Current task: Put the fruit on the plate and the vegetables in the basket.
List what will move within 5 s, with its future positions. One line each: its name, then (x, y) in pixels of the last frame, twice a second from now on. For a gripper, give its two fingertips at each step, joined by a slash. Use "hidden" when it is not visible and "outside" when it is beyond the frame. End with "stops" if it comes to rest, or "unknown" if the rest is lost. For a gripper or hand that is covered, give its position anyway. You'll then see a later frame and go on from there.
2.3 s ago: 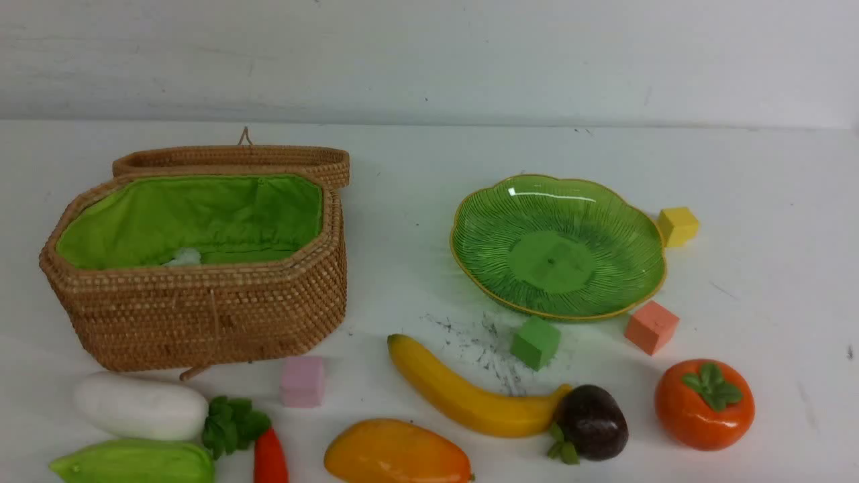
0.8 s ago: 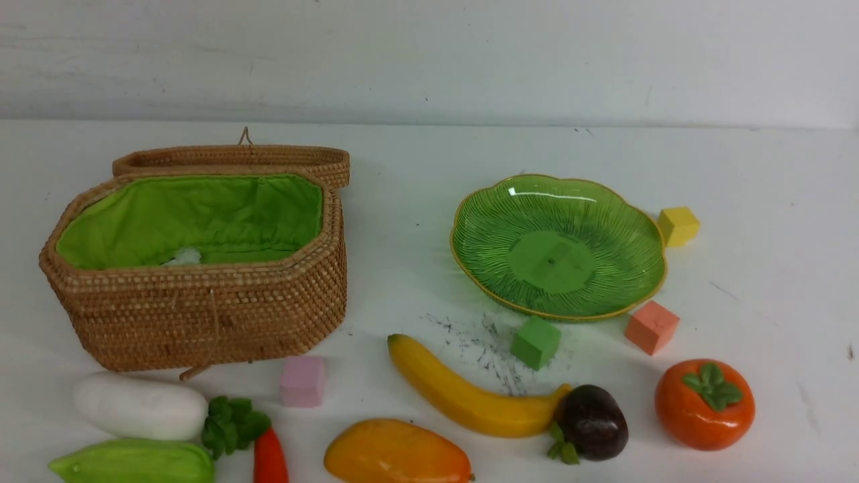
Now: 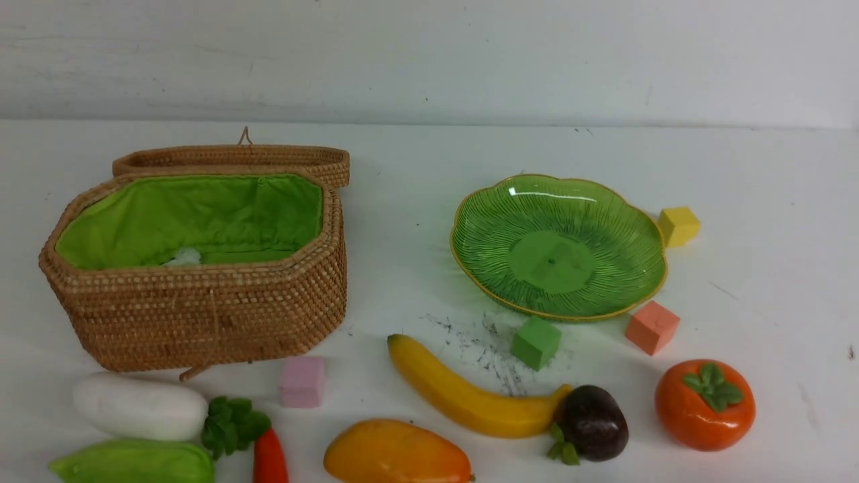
orange carrot with leaves: (271, 470) (271, 470) (271, 470) (271, 470) hidden hidden (236, 437) (160, 213) (202, 234) hidden hidden
robot's left gripper: outside outside outside outside outside/(301, 458) outside outside (78, 131)/(112, 103) (149, 205)/(176, 158) (105, 227)/(179, 198) (120, 471)/outside

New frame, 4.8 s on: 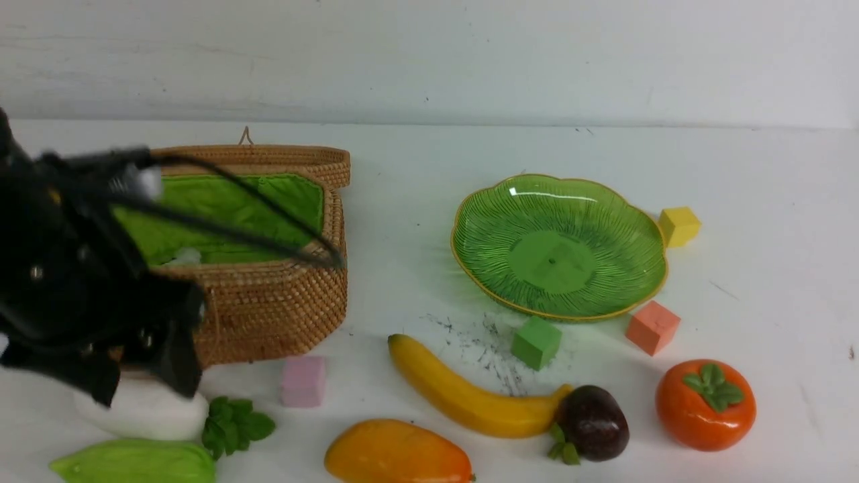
light green gourd: (136, 464) (139, 466) (151, 468) (193, 466) hidden hidden hidden hidden hidden hidden hidden
robot's left gripper: (116, 380)/(190, 376) (147, 401)/(178, 454) (144, 456)/outside outside (212, 247)/(231, 288) (189, 144)/(219, 184) (174, 150)/(237, 190) outside/(44, 176) outside (71, 318)/(128, 291) (48, 445)/(108, 414)

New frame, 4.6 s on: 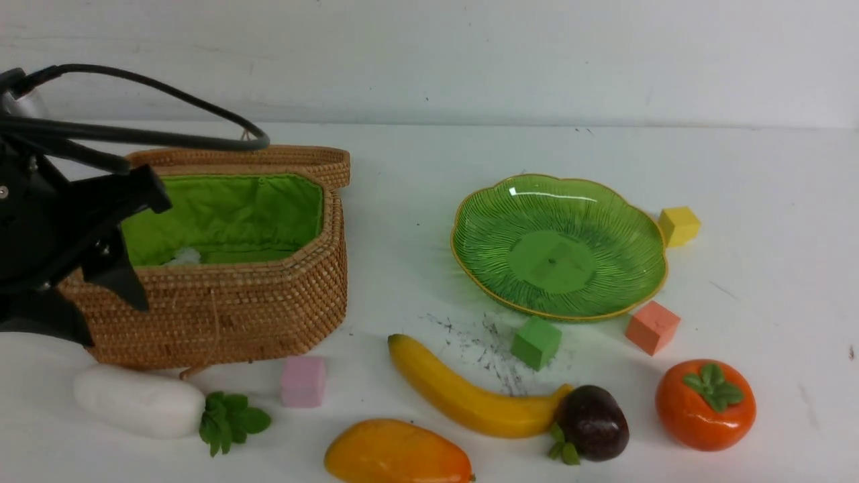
white radish with leaves: (161, 407) (161, 407) (161, 407) (161, 407) (158, 412) (151, 419) (128, 428) (103, 388) (157, 171) (201, 205) (222, 231)
robot's left gripper: (81, 326)/(137, 299) (36, 474)/(95, 436) (73, 440)/(116, 396) (93, 405)/(134, 342) (105, 430)/(137, 370) (131, 453)/(163, 398) (110, 479)/(152, 429) (77, 411)/(141, 373) (130, 152)/(172, 104) (178, 218)/(207, 162) (172, 203)/(210, 155)

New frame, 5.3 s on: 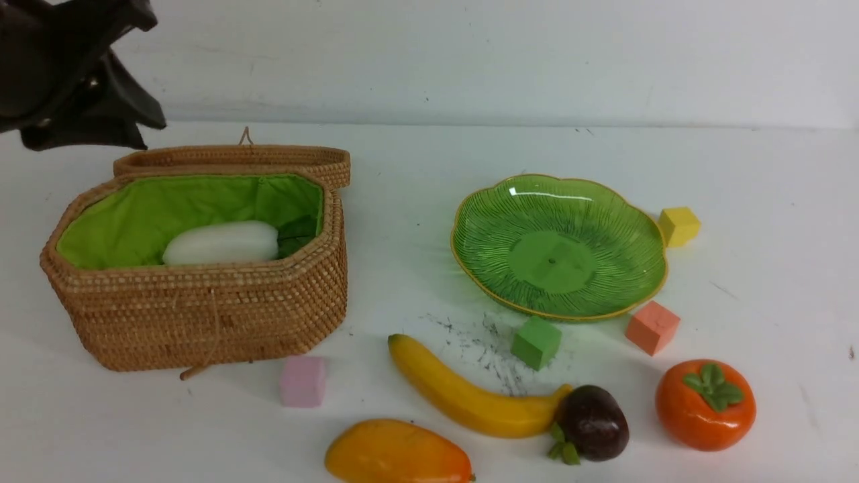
robot's left gripper: (139, 135)/(161, 120) (59, 305)/(59, 305) (32, 360)/(32, 360) (32, 360)/(32, 360) outside outside outside outside outside stops

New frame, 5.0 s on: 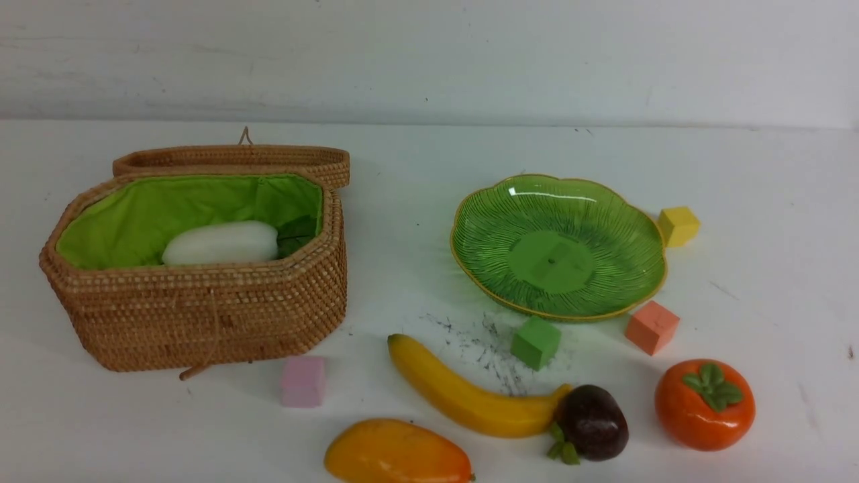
orange persimmon: (705, 404) (705, 404) (705, 404) (705, 404) (705, 404) (697, 386) (702, 333) (616, 204) (566, 260) (565, 270) (573, 270)
robot's right gripper: outside outside outside outside (735, 376)/(808, 410) (686, 377)/(733, 406) (722, 309)/(773, 329) (590, 187)/(629, 205) (563, 228)/(611, 250) (579, 262)/(628, 269) (583, 434)/(644, 424)

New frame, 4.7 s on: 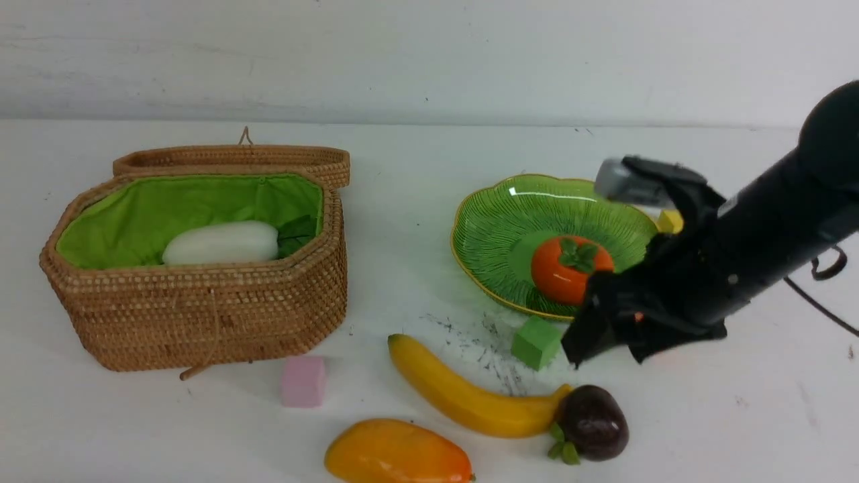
dark purple mangosteen: (589, 424) (599, 397) (599, 394) (609, 397) (613, 342) (613, 224) (628, 203) hidden hidden hidden hidden
yellow banana: (474, 397) (474, 397) (471, 397) (471, 397) (471, 397) (471, 397) (471, 397) (471, 397) (471, 397) (469, 383) (471, 320)
robot's right gripper: (569, 345)/(625, 342) (579, 445)/(630, 438) (593, 449)/(640, 441) (564, 360)/(632, 368) (575, 392)/(634, 393) (580, 177)/(638, 183) (601, 195)/(650, 215) (611, 190)/(668, 203) (455, 334)/(487, 301) (429, 412)/(455, 378) (402, 310)/(433, 300)

